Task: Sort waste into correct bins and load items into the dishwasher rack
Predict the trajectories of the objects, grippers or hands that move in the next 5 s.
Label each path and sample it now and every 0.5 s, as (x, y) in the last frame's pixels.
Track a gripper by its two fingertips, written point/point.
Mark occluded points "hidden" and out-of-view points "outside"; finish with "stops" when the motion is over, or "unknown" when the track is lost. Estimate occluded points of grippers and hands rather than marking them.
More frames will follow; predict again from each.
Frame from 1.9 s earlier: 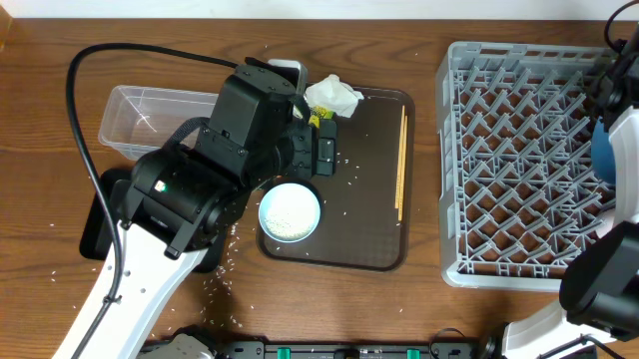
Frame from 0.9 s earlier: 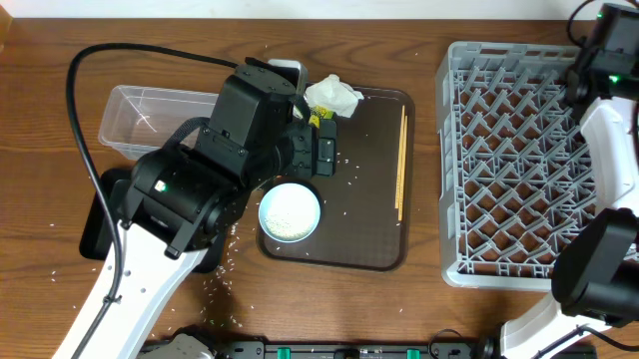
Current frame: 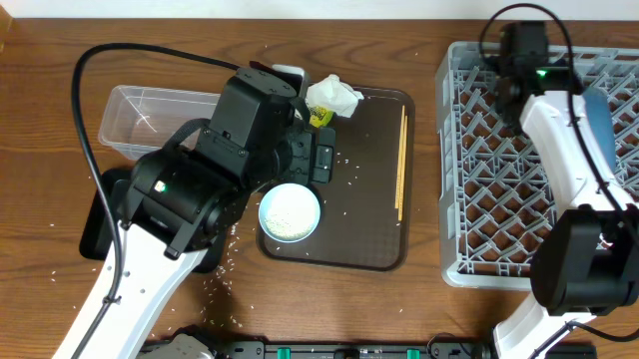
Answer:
crumpled white napkin: (333, 96) (333, 96) (333, 96) (333, 96) (333, 96) (333, 96) (338, 96) (325, 97) (257, 111) (210, 132) (204, 141)
dark blue bowl: (593, 140) (569, 145) (559, 148) stops
robot's left gripper: (269, 124)/(330, 135) (194, 118)/(262, 120) (203, 123)/(267, 125) (254, 89)/(307, 101) (315, 89)/(348, 106) (334, 93)/(354, 105) (349, 108)/(350, 108) (330, 76)/(331, 77) (226, 79)/(227, 79) (216, 91)/(240, 94) (308, 116)/(333, 128)
robot's right gripper: (524, 116)/(567, 88) (392, 134)/(427, 126) (359, 125)/(390, 118) (418, 92)/(454, 95) (481, 102)/(536, 120) (480, 109)/(536, 127) (480, 113)/(535, 132) stops

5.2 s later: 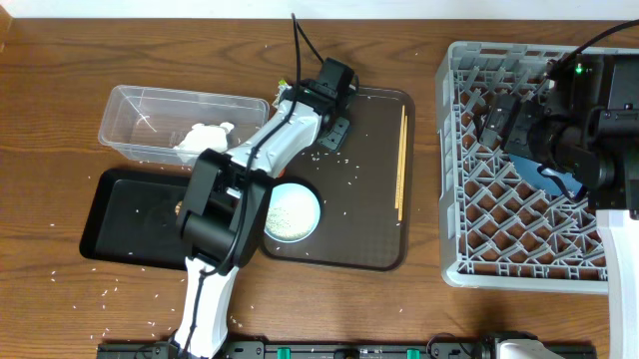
yellow and silver wrapper: (301, 111) (300, 111) (303, 115) (318, 129) (319, 130) (318, 129) (309, 123) (288, 111) (268, 119) (248, 127) (232, 134)
robot's left gripper: (309, 120)/(333, 133) (311, 120)/(322, 126) (323, 126)/(324, 126) (304, 92)/(305, 92) (302, 109)/(331, 119) (314, 117)/(340, 123) (325, 128)/(326, 128) (281, 81)/(282, 82) (224, 104)/(224, 103) (206, 113)/(229, 91) (234, 151)/(268, 149)

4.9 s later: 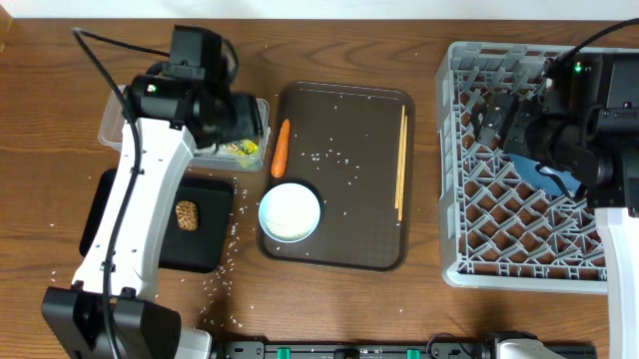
orange carrot: (281, 148) hidden hidden hidden hidden hidden hidden hidden (286, 148) (295, 149) (297, 140)
robot's left gripper: (226, 135)/(260, 130) (282, 198)/(312, 207) (290, 159)/(317, 167) (273, 147)/(299, 153) (278, 153)/(302, 158) (288, 153)/(310, 158) (291, 157)/(313, 162) (290, 146)/(313, 151) (278, 149)/(300, 154) (296, 159)/(313, 163) (302, 154)/(314, 156)
robot's right gripper: (474, 114)/(528, 132) (479, 104)/(533, 123) (492, 101)/(545, 127) stops

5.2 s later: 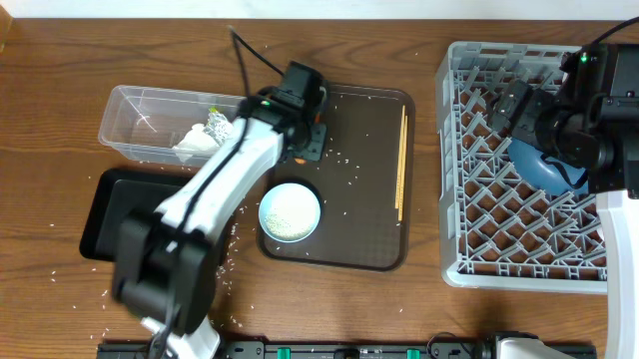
orange carrot: (297, 134) (202, 178) (152, 223) (136, 252) stops
brown mushroom piece: hidden (187, 214) (190, 211) (198, 201) stops
robot's left gripper: (298, 139)/(311, 142) (183, 180)/(196, 175) (158, 227)/(166, 217) (150, 225)/(174, 199) (215, 171)/(249, 167) (250, 197)/(283, 204) (234, 189)/(270, 192) (179, 174)/(233, 167) stops
robot's right gripper: (492, 104)/(544, 130) (491, 106)/(544, 132) (491, 106)/(544, 132) (490, 109)/(542, 134) (444, 111)/(496, 124) (473, 104)/(527, 126) (407, 134)/(437, 142) (389, 152)/(406, 156) (388, 158)/(402, 162) (385, 165)/(398, 166) (380, 153)/(395, 154)

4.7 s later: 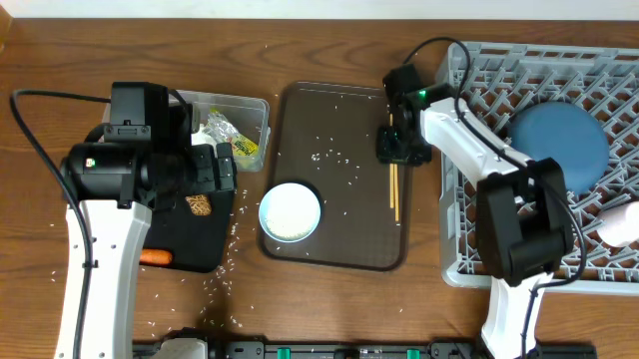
wooden chopstick: (391, 157) (391, 157) (391, 157) (386, 157) (381, 158) (378, 159) (378, 151) (378, 137) (447, 119) (459, 144) (464, 154)
robot's right gripper: (383, 158)/(398, 160) (381, 153)/(396, 154) (382, 157)/(396, 158) (379, 160)/(392, 161) (373, 164)/(385, 163) (367, 164)/(380, 161) (377, 167)/(377, 167) (385, 144)/(385, 144) (471, 138)/(471, 138) (454, 147)/(472, 148) (378, 151)/(401, 147)

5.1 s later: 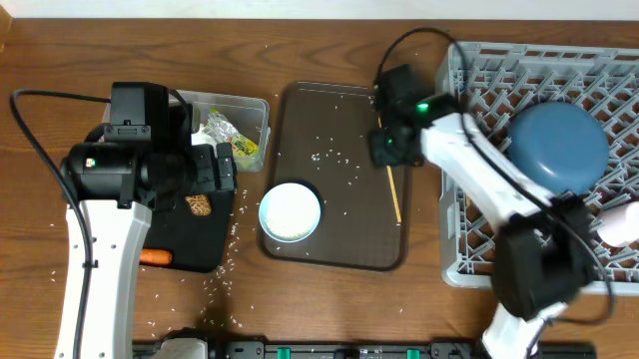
wooden chopstick: (389, 170) (384, 172) (430, 151) (476, 130) (469, 143) (465, 152) stops
light blue rice bowl: (290, 212) (290, 212) (290, 212) (290, 212) (290, 212) (290, 212) (290, 212) (290, 212) (290, 212) (290, 209) (268, 201)
robot's left gripper: (179, 175)/(233, 167) (179, 175)/(233, 167) (179, 175)/(233, 167) (179, 175)/(233, 167) (179, 175)/(233, 167) (190, 164)/(242, 157) (252, 191)/(299, 203) (291, 209)/(324, 224) (316, 224)/(330, 230) (319, 219)/(320, 220) (308, 215)/(310, 215)
robot's right gripper: (375, 156)/(397, 153) (385, 175)/(385, 175) (412, 136)/(412, 136) (487, 129)/(487, 129) (457, 135)/(478, 139) (479, 110)/(529, 111) (503, 127)/(562, 145) (499, 128)/(555, 151) stops

